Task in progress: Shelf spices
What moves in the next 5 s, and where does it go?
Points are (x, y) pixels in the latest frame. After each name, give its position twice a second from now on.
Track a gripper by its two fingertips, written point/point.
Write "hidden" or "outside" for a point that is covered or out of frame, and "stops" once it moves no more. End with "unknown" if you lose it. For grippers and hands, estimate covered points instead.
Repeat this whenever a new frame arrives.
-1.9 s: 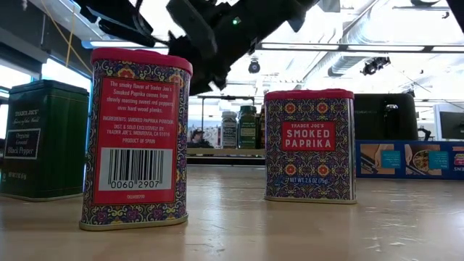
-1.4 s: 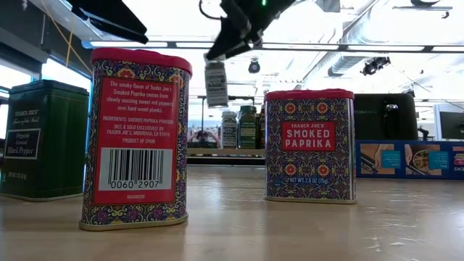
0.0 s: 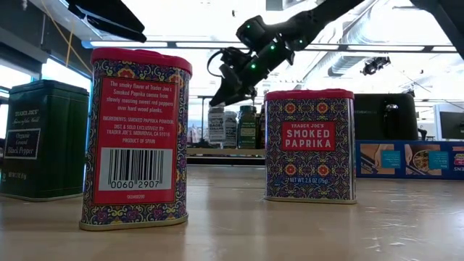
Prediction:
robot's left gripper: (147, 39)/(144, 29) (147, 39)/(144, 29) (147, 39)/(145, 29) (147, 39)/(144, 29) (147, 40)/(144, 29) (147, 39)/(145, 29) (147, 39)/(145, 29) (147, 39)/(145, 29) (147, 39)/(144, 29) (145, 42)/(143, 32) (152, 44)/(156, 46)
robot's right gripper: (211, 103)/(217, 105) (211, 103)/(217, 105) (214, 105)/(220, 106) (212, 110)/(217, 112) (213, 111)/(218, 113) (214, 113)/(220, 115) (215, 109)/(223, 113) (214, 106)/(222, 107) (216, 79)/(224, 80) (228, 28)/(229, 36) (251, 102)/(248, 100)

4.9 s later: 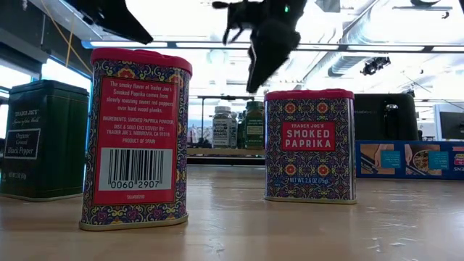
robot's left gripper: (150, 41)/(154, 41) (160, 72)/(165, 76) (180, 76)/(183, 72) (178, 80)/(183, 77) (181, 91)/(185, 88) (191, 98)/(195, 94) (192, 102)/(196, 97) (197, 96)/(203, 88) (222, 121)/(225, 120) (239, 129)/(239, 129) (225, 122)/(226, 121)
robot's right gripper: (250, 89)/(247, 88) (252, 115)/(252, 115) (251, 119)/(251, 119) (253, 131)/(253, 131) (254, 131)/(254, 131) (244, 134)/(244, 134) (236, 132)/(236, 132) (240, 90)/(240, 90) (260, 92)/(260, 92) (263, 93)/(263, 93) (268, 95)/(268, 95)

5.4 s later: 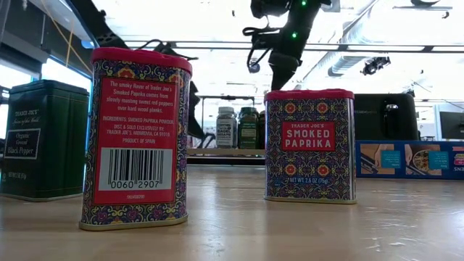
robot's left gripper: (205, 137)/(205, 137) (215, 137)/(215, 137) (217, 132)/(217, 132) (224, 125)/(224, 125) (234, 127)/(234, 127) (237, 118)/(237, 118) (237, 112)/(237, 112) (234, 70)/(234, 70) (212, 0)/(212, 0) (201, 31)/(201, 31) (198, 39)/(198, 39)
robot's right gripper: (272, 96)/(272, 96) (273, 96)/(273, 96) (274, 96)/(274, 96) (269, 114)/(269, 114) (273, 114)/(273, 114) (273, 114)/(273, 114) (276, 116)/(276, 116) (264, 103)/(264, 103) (257, 76)/(257, 76) (305, 96)/(284, 91) (308, 121)/(274, 106)

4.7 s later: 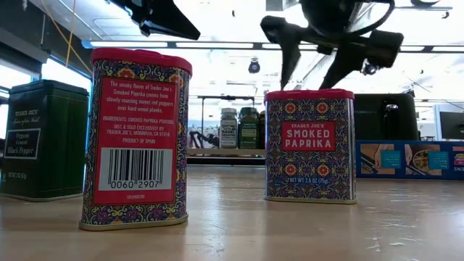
green black pepper tin: hidden hidden (249, 146) (200, 141) (175, 143) (174, 145) stops
robot's left gripper: (199, 36)/(199, 36) (198, 39)/(198, 39) (196, 41)/(196, 41) (158, 35)/(158, 35) (139, 48)/(139, 48) (130, 54)/(135, 48) (137, 84)/(144, 76) (172, 76)/(174, 70) (179, 85)/(183, 75) (163, 106)/(171, 98) (162, 132)/(170, 130)
robot's right gripper: (315, 102)/(284, 92) (306, 138)/(272, 124) (267, 148)/(249, 139) (211, 142)/(201, 138) (180, 140)/(173, 136) (186, 109)/(180, 111) (270, 94)/(265, 97) (269, 77)/(270, 82) (266, 83)/(268, 88) stops

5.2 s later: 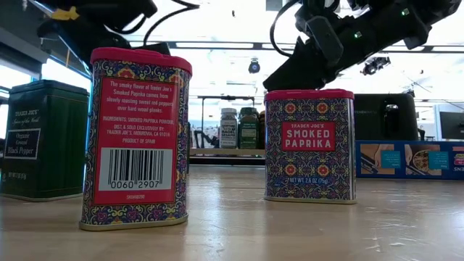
green black pepper tin: (174, 146) (178, 135) (188, 82) (190, 99) (191, 116) (192, 133) (192, 133) (192, 133) (193, 133) (195, 133) (200, 134)
robot's left gripper: (165, 134)/(172, 133) (180, 132)/(182, 130) (191, 82)/(193, 79) (191, 106)/(192, 105) (191, 130)/(191, 130) (194, 131)/(195, 132) (199, 127)/(200, 128) (191, 113)/(192, 113) (179, 129)/(180, 128) (188, 135)/(189, 135) (197, 134)/(198, 135)

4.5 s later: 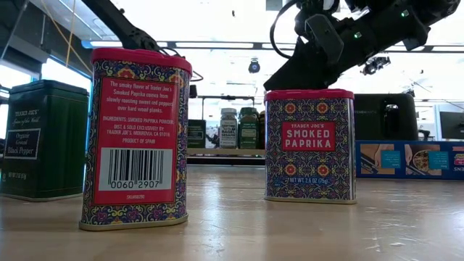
green black pepper tin: (195, 133) (200, 134) (205, 134) stops
green black pepper tin: (44, 141) (44, 141) (44, 141) (44, 141) (44, 141) (44, 141) (45, 141) (53, 141) (73, 142) (97, 137) (168, 107)
robot's left gripper: (188, 135)/(189, 135) (197, 134)/(198, 135) (201, 130)/(203, 132) (184, 108)/(185, 108) (164, 58)/(160, 51) (131, 47)/(112, 32) (88, 74)/(22, 41) (100, 106)/(47, 91) (89, 117)/(57, 108) (109, 112)/(90, 105) (172, 90)/(167, 89)

